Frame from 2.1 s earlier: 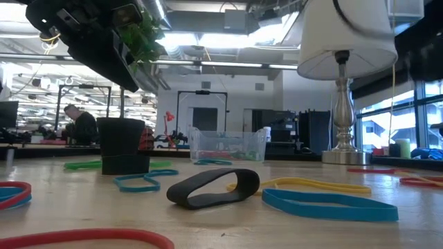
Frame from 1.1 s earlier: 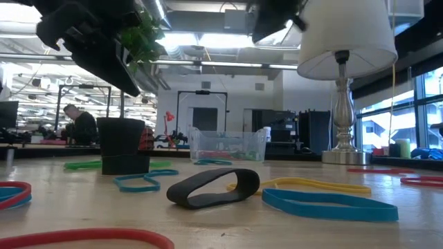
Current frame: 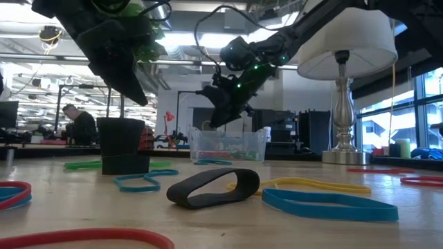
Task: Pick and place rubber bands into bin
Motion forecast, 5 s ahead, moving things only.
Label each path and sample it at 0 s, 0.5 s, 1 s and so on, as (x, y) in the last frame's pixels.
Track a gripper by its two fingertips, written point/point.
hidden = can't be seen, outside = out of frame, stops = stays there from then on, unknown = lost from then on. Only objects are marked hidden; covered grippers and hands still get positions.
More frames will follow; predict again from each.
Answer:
yellow rubber band: (208, 129) (210, 146) (211, 154) stops
robot's left gripper: (146, 105)/(146, 105) (135, 105)/(135, 105) (122, 104)/(122, 103) (120, 129)/(119, 128) (99, 173)/(100, 175) (97, 154)/(97, 154) (126, 111)/(126, 111) (79, 151)/(85, 152) (80, 170)/(80, 170) (96, 150)/(96, 150) (66, 172)/(74, 174)
robot's right gripper: (210, 126)/(213, 127) (219, 113)/(226, 115) (264, 77)/(266, 80) (336, 82)/(336, 83) (393, 93)/(393, 94) (404, 87)/(402, 89) (405, 85)/(403, 86) (405, 85)/(403, 86) (402, 86)/(400, 87) (396, 86)/(394, 88) (395, 86)/(394, 87)

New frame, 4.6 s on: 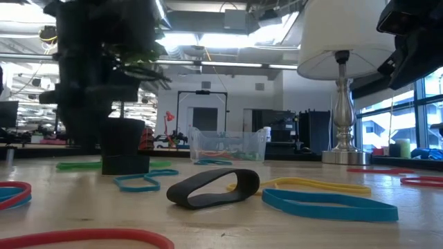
green rubber band: (84, 166) (83, 165) (153, 119) (182, 120) (197, 136) (204, 150) (202, 154) stops
robot's left gripper: (86, 156)/(88, 156) (67, 172)/(71, 173) (155, 125)/(156, 125) (216, 87)/(216, 87) (211, 139)/(211, 139) (209, 141)/(209, 144) (213, 102)/(217, 103) (198, 80)/(198, 80) (163, 102)/(163, 102) (98, 93)/(98, 93) (77, 104)/(77, 104)
robot's right gripper: (395, 86)/(394, 88) (395, 86)/(394, 88) (379, 87)/(377, 88) (356, 84)/(355, 85) (345, 84)/(345, 85) (342, 85)/(342, 86) (341, 84)/(342, 85) (341, 82)/(341, 82) (329, 62)/(329, 62) (311, 94)/(311, 95) (304, 158)/(301, 156)

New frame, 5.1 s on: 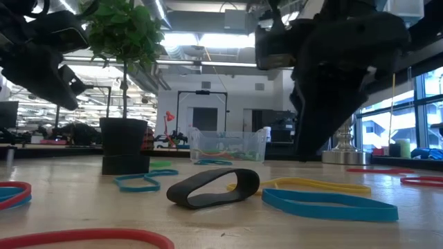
yellow rubber band: (299, 186) (299, 186) (275, 133) (243, 76) (232, 99) (224, 136) (222, 149) (221, 154) stops
robot's left gripper: (74, 107)/(74, 107) (73, 105)/(73, 105) (80, 98)/(80, 98) (96, 87)/(96, 87) (113, 81)/(113, 81) (116, 77)/(116, 77) (121, 78)/(121, 78) (105, 75)/(105, 75) (66, 63)/(66, 63) (32, 73)/(32, 73) (38, 108)/(37, 108)
robot's right gripper: (299, 162)/(296, 159) (298, 197)/(295, 193) (272, 116)/(272, 116) (243, 52)/(243, 52) (217, 95)/(217, 95) (224, 133)/(225, 132) (226, 125)/(229, 125) (215, 96)/(215, 96) (236, 77)/(236, 77) (324, 125)/(324, 125) outside

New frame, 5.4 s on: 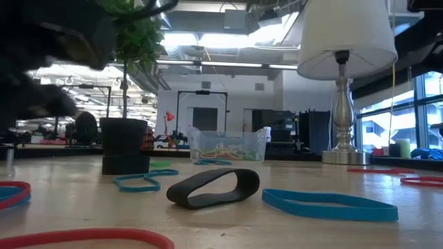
blue rubber band: (10, 198) (9, 197) (9, 197) (10, 197) (28, 187) (137, 113) (218, 90) (233, 106) (231, 142) (231, 148) (230, 151)
red rubber band: (10, 194) (9, 194) (9, 194) (9, 194) (14, 196) (29, 204) (36, 208) stops
robot's left gripper: outside outside outside outside outside (114, 89)/(114, 89) (213, 86)/(213, 86) (232, 103)/(232, 103) (227, 134)/(229, 134) (242, 109)/(245, 109) (246, 75)/(247, 75)
robot's right gripper: outside outside outside outside outside outside (423, 105)/(423, 105) (364, 117)/(364, 117) (347, 112)/(347, 113) (347, 113)/(347, 113) (382, 105)/(382, 106)

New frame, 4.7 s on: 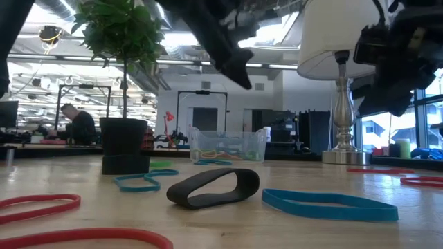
wide black rubber band: (125, 165) (125, 165) (125, 165) (165, 136) (204, 108) (240, 88) (257, 105) (250, 136) (251, 154) stops
robot's left gripper: (249, 88)/(251, 89) (226, 72)/(226, 72) (178, 104)/(183, 103) (116, 156)/(125, 158) (155, 149)/(155, 149) (243, 83)/(243, 83) (256, 109)/(256, 109) (241, 128)/(244, 128) (237, 121)/(243, 121) (231, 91)/(231, 91) (216, 92)/(216, 92)
robot's right gripper: (359, 111)/(359, 112) (395, 97)/(395, 97) (408, 95)/(407, 96) (408, 95)/(407, 96) (408, 95)/(407, 96) (407, 95)/(407, 96) (397, 94)/(396, 95) (390, 95)/(389, 95) (390, 95)/(389, 95) (380, 113)/(380, 113) (396, 160)/(394, 159)

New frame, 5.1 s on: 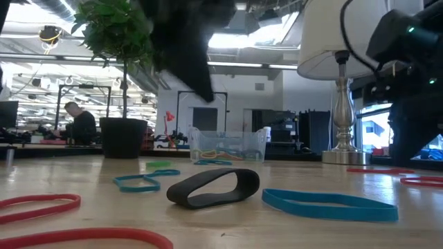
red rubber band: (381, 171) (329, 147) (277, 123) (226, 99) (226, 130) (226, 150) stops
robot's left gripper: (211, 102)/(211, 102) (164, 109)/(164, 109) (120, 111)/(120, 111) (117, 103)/(117, 103) (109, 111)/(109, 111) (110, 111)/(110, 111) (107, 110)/(103, 108) (80, 112)/(70, 111) outside outside outside
robot's right gripper: (397, 165)/(395, 164) (400, 178)/(398, 176) (299, 87)/(299, 87) (229, 87)/(229, 87) (219, 122)/(224, 124) (223, 114)/(231, 116) (250, 107)/(253, 108) (309, 125)/(311, 126) (333, 121)/(334, 123) (338, 121)/(339, 122) (338, 118)/(338, 120)

